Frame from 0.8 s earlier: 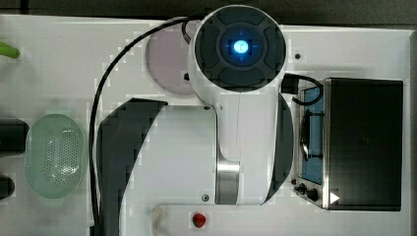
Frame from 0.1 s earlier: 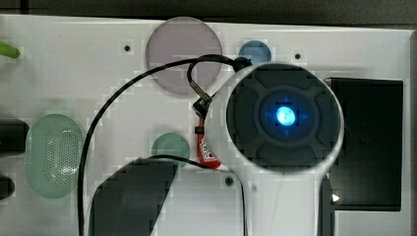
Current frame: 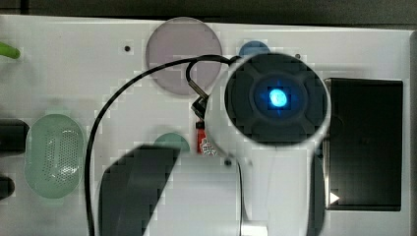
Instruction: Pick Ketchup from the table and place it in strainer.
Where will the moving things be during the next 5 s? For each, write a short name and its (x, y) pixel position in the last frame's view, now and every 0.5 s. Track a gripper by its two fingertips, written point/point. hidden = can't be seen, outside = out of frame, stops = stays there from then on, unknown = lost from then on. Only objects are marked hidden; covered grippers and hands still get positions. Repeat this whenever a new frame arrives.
red ketchup bottle: (207, 137) (207, 137) (207, 137) hidden hidden (202, 132) (188, 117) (166, 108) (89, 140) hidden hidden
gripper: (244, 149)/(210, 117) (232, 143)/(199, 131) (231, 138)/(199, 137) (226, 136)/(198, 140) (219, 142)/(194, 145) (217, 138)/(199, 141) (227, 137)/(203, 140) (175, 118)/(144, 120) (80, 150)/(54, 151) (55, 179)/(21, 177) (72, 173)/(39, 166)

